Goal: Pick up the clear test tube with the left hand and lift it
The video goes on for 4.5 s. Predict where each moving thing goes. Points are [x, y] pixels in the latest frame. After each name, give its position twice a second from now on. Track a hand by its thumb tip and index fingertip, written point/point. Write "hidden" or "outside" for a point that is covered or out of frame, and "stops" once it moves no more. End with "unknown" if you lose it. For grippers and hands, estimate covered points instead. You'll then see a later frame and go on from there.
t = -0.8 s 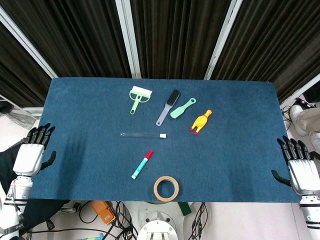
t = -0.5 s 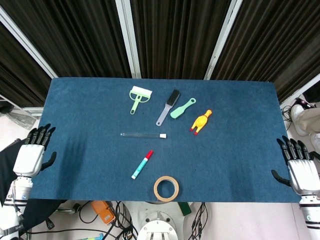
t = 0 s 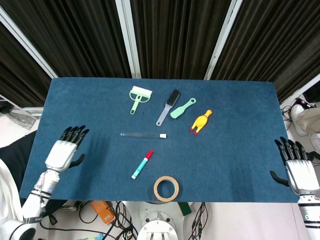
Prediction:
clear test tube with white cap: [143, 136] [143, 136] [143, 136] [143, 136] [143, 136] [143, 136] [143, 136] [143, 136] [143, 133] [140, 122]
left robot hand: [83, 154]/[89, 130] [115, 142]/[122, 121] [133, 138]/[139, 122] [137, 140]/[142, 129] [140, 140]/[144, 131] [142, 140]/[145, 132] [142, 140]/[145, 133] [143, 139]/[146, 133] [143, 136]/[146, 131] [138, 125]/[141, 119]

